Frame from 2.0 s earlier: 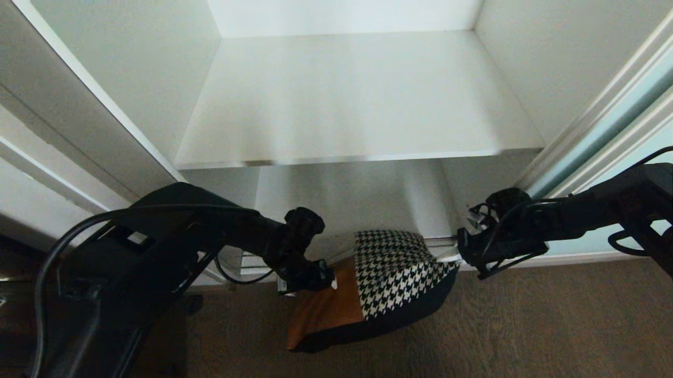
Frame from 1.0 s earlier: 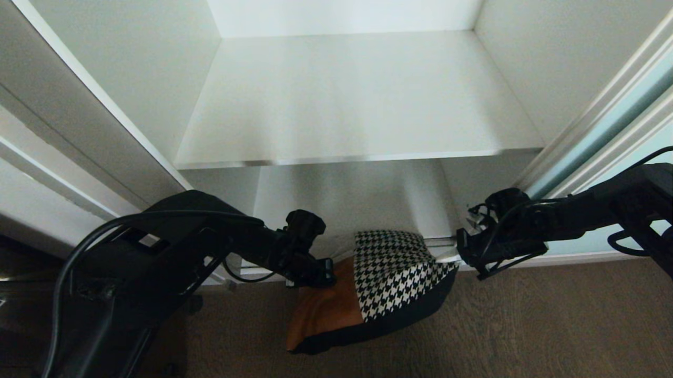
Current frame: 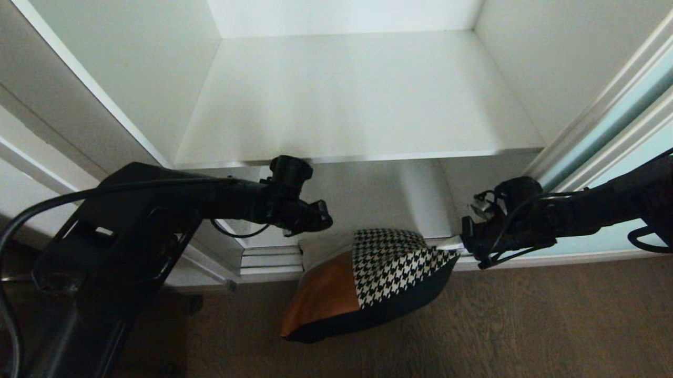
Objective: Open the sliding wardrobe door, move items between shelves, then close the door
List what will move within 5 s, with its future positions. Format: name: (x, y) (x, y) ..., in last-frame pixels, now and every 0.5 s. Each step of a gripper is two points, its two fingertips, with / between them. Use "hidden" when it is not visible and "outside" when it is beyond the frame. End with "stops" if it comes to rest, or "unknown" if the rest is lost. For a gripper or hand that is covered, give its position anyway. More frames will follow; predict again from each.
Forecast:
brown and houndstooth cushion: (365, 281) (365, 282) (365, 283) (365, 284) (365, 285) (365, 285) (365, 284) (366, 279) (369, 268) (367, 253) (365, 250)
robot's left gripper: (319, 226)/(320, 226) (311, 260)/(312, 259) (288, 284)/(311, 284) (290, 284)/(320, 288) (292, 288)/(324, 295) (301, 292)/(315, 295) (308, 294)/(308, 294) (311, 281)/(311, 281) (316, 246)/(317, 246) (321, 210)/(321, 209) (323, 189)/(323, 189)

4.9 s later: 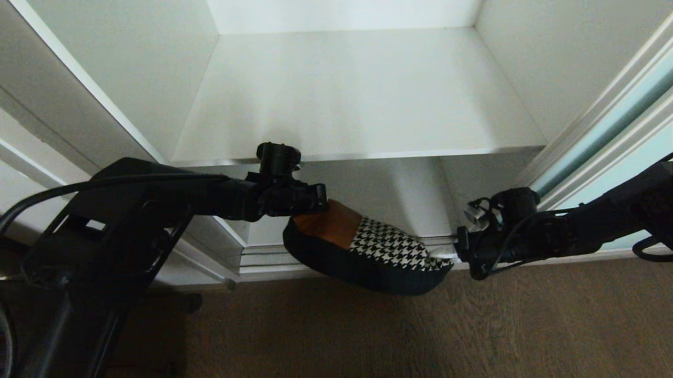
brown and houndstooth cushion: (365, 249) (363, 260) (363, 263) (362, 273) (362, 275) (362, 275) (363, 276) (364, 276) (368, 276) (371, 269) (375, 261)
robot's left gripper: (323, 191)/(323, 190) (318, 213)/(319, 213) (312, 240)/(313, 240) (315, 202)/(315, 202) (309, 240)/(310, 240) (281, 249)/(281, 249) (257, 290)/(258, 290) (275, 299)/(276, 299) (296, 292)/(297, 292) (306, 275)/(306, 275) (312, 231)/(313, 231)
robot's right gripper: (433, 259)/(433, 259) (432, 264)/(432, 265) (431, 267)/(431, 267) (431, 268)/(432, 268) (431, 268)/(432, 268) (432, 268)/(432, 268) (432, 267)/(433, 268) (432, 267)/(433, 267) (432, 265)/(433, 266) (432, 265)/(433, 266) (432, 272)/(432, 273)

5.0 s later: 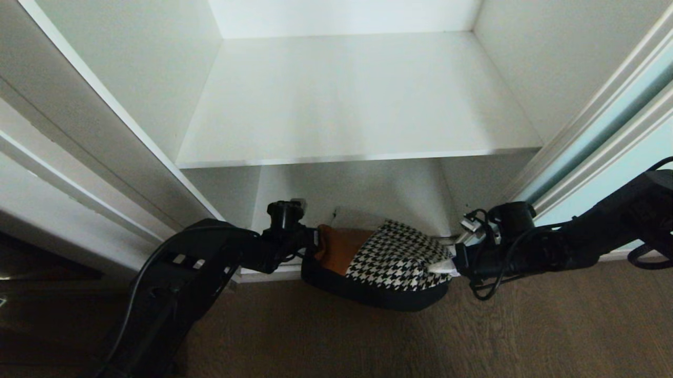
brown and houndstooth cushion: (375, 261) (372, 265) (370, 267) (370, 268) (370, 265) (370, 253) (369, 241) (367, 230) (361, 221) (360, 210) (360, 205)
robot's left gripper: (312, 231)/(313, 231) (304, 222)/(304, 222) (290, 236)/(291, 236) (306, 284)/(306, 284) (311, 291)/(311, 291) (307, 270)/(308, 270) (305, 237)/(306, 237) (293, 214)/(294, 214) (275, 221)/(276, 221) (271, 226)/(271, 226) (269, 247)/(270, 247)
robot's right gripper: (432, 272)/(432, 273) (428, 279)/(429, 279) (426, 281)/(427, 281) (426, 281)/(426, 281) (426, 280)/(426, 280) (425, 274)/(426, 274) (415, 263)/(416, 263) (400, 252)/(400, 253) (388, 254)/(388, 254) (390, 239)/(390, 239) (406, 237)/(407, 237)

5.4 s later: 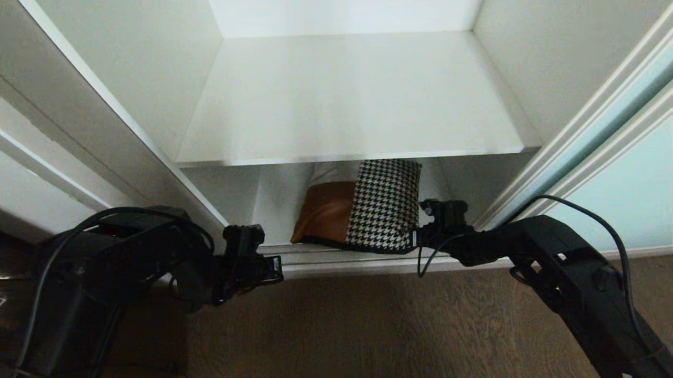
robot's left gripper: (271, 265)/(271, 265) (269, 264)/(270, 264) (270, 264)/(271, 264) (293, 268)/(294, 268) (305, 255)/(305, 255) (309, 253)/(310, 253) (312, 249)/(312, 249) stops

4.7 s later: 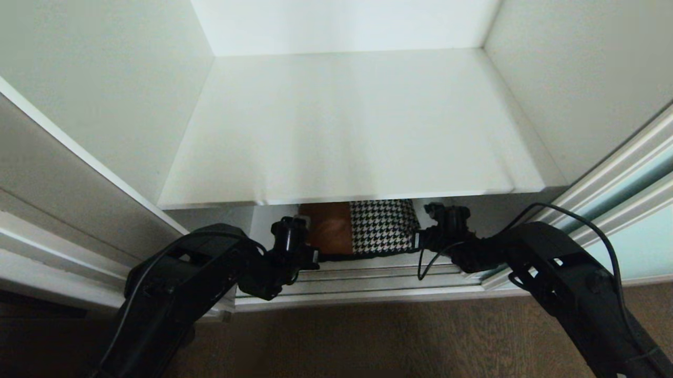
robot's left gripper: (305, 245)/(306, 245) (308, 246)/(309, 247) (308, 247)/(308, 247) (302, 246)/(303, 246) (293, 243)/(294, 243) (283, 245)/(284, 245) (261, 245)/(262, 245) (234, 247)/(235, 247) (242, 266)/(243, 266) (213, 269)/(214, 269) (160, 273)/(161, 273)
robot's right gripper: (415, 235)/(416, 235) (412, 237)/(418, 237) (405, 242)/(425, 242) (407, 246)/(434, 243) (414, 253)/(444, 249) (420, 257)/(453, 254) (436, 273)/(459, 270) (462, 283)/(463, 283) (471, 303)/(472, 303) (474, 319)/(475, 319) (488, 330)/(489, 330)

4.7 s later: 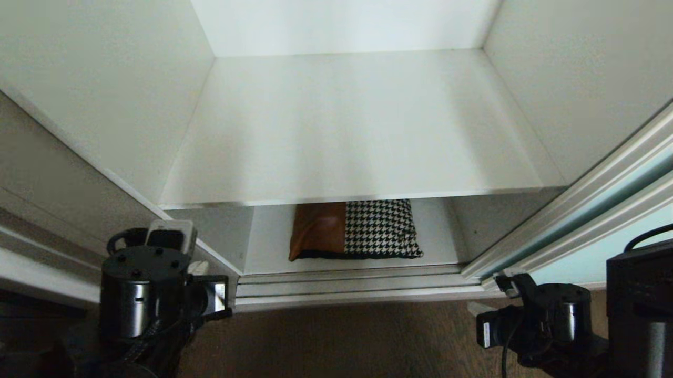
robot's left gripper: (198, 266)/(199, 266) (140, 274)/(142, 274) (52, 275)/(53, 275) outside outside outside outside outside outside outside outside
robot's right gripper: (476, 314)/(477, 314) (491, 331)/(492, 330) (496, 317)/(497, 316) (501, 308)/(502, 307) (497, 307)/(498, 306) (496, 307)/(497, 307) (493, 307)/(494, 307) (492, 308)/(493, 308) stops

